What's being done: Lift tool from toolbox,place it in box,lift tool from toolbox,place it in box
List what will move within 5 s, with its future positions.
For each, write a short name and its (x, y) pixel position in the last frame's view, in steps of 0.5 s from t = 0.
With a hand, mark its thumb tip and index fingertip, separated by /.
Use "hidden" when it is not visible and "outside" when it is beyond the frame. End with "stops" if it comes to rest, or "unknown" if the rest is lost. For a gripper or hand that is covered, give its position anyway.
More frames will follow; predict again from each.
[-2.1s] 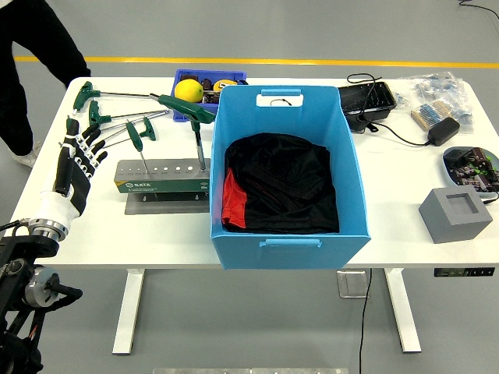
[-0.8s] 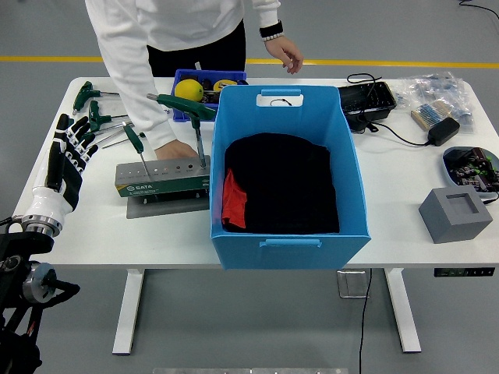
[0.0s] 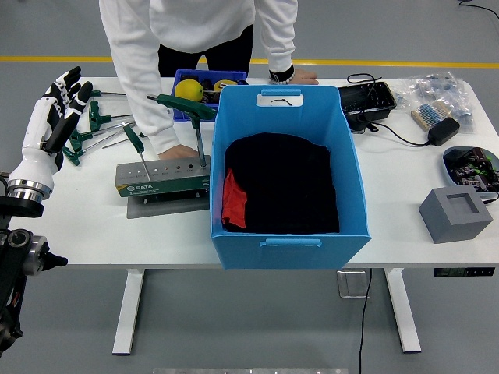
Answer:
large green T-handle hex key: (192, 123) (192, 123) (192, 123) (192, 123) (192, 123) (192, 123) (192, 123) (193, 123) (197, 118) (199, 104) (201, 79)
white and black robot hand: (89, 83)/(79, 69) (207, 112)/(182, 37) (217, 125)/(206, 57) (214, 128)/(205, 73) (208, 133)/(195, 90) (207, 137)/(191, 98) (212, 136)/(194, 101) (216, 138)/(195, 104) (221, 129)/(200, 97) (220, 109)/(200, 80) (221, 72)/(201, 44)

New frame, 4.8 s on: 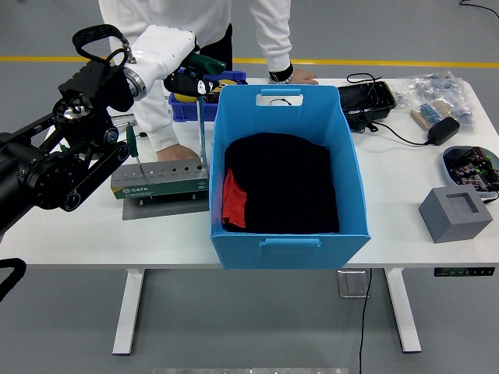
large green T-handle hex key: (199, 90) (205, 62) (236, 62) (280, 117) (287, 163) (293, 178) (302, 182) (301, 178) (286, 178) stops
white and black robot hand: (218, 84)/(199, 56) (225, 53)/(205, 27) (257, 52)/(237, 24) (299, 110)/(285, 78) (302, 159)/(294, 127) (308, 177)/(299, 146) (317, 185)/(309, 151) (329, 171)/(322, 134) (338, 128)/(334, 86) (306, 95)/(302, 46) (246, 106)/(242, 59)
human hand on the left: (199, 157)/(191, 170) (199, 157)/(191, 170) (200, 157)/(191, 170) (200, 157)/(191, 170) (200, 157)/(191, 170) (199, 157)/(191, 170) (194, 154)/(185, 168) (180, 151)/(169, 165) (171, 158)/(161, 168) stops

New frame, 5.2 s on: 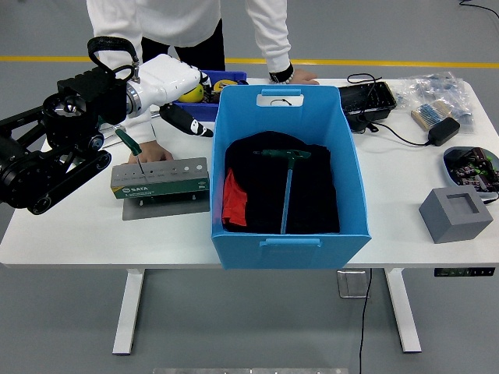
small green T-handle hex key: (134, 150) (134, 150) (134, 150) (136, 151) (136, 152) (137, 153) (138, 155) (138, 155) (141, 153) (150, 146) (149, 134)
white and black robot hand: (212, 134)/(209, 90) (180, 163)/(170, 134) (164, 174)/(150, 151) (157, 176)/(144, 153) (159, 178)/(144, 154) (157, 181)/(144, 157) (157, 183)/(144, 158) (159, 182)/(144, 158) (159, 178)/(146, 154) (165, 168)/(153, 143) (161, 150)/(150, 129)

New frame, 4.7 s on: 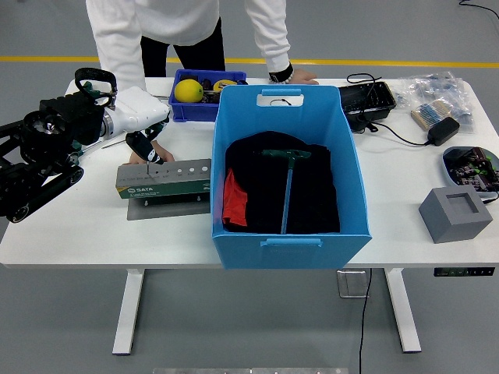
small green T-handle hex key: (150, 143) (148, 129) (150, 101) (206, 86) (247, 125) (265, 155) (265, 199) (264, 224) stops
white and black robot hand: (163, 162)/(152, 138) (160, 141)/(149, 124) (165, 110)/(151, 93) (223, 94)/(207, 75) (262, 132)/(250, 113) (274, 166)/(274, 144) (280, 172)/(288, 142) (280, 129)/(280, 100) (175, 62)/(164, 43) (85, 51)/(80, 48) (54, 70)/(78, 76)
human hand on the left: (173, 161)/(162, 170) (172, 160)/(162, 169) (151, 130)/(129, 142) (107, 57)/(74, 67) (97, 44)/(71, 48) (91, 29)/(75, 29) outside outside outside outside outside
human hand on the right: (299, 84)/(318, 83) (299, 84)/(318, 83) (304, 68)/(320, 70) (271, 88)/(304, 96) (263, 92)/(300, 103) (260, 74)/(286, 82) (221, 38)/(235, 43) (101, 27)/(113, 34) outside outside outside

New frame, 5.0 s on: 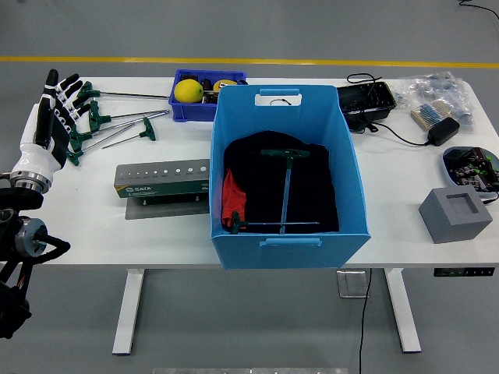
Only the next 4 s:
white and black robot hand: (54, 70)/(78, 76) (50, 77)/(73, 81) (52, 82)/(77, 85) (55, 85)/(81, 88) (55, 89)/(80, 92) (54, 91)/(79, 93) stops

